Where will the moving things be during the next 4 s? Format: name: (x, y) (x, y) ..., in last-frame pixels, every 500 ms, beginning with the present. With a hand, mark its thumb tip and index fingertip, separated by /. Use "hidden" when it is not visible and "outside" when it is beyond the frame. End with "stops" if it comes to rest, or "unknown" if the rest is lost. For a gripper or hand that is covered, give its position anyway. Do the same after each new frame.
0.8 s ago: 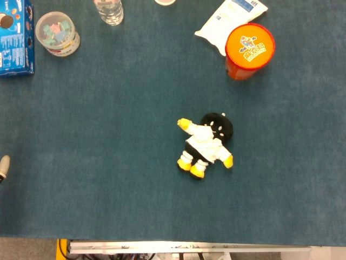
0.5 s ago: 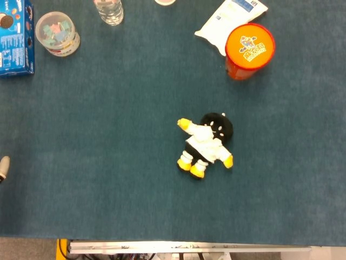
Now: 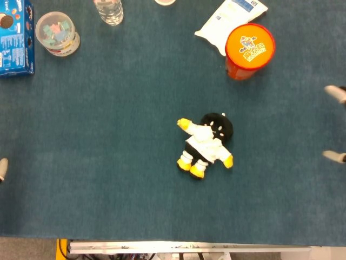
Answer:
black and white plush doll: (206, 145) (206, 145) (206, 145) (206, 145) (203, 150) stops
right robot hand: (324, 153)/(326, 88) (258, 155)/(249, 96) (227, 141)/(217, 96) (211, 141)/(201, 103) (205, 152)/(192, 114) (202, 151)/(190, 113) (208, 153)/(195, 112) (210, 160)/(196, 118) (240, 158)/(228, 106)

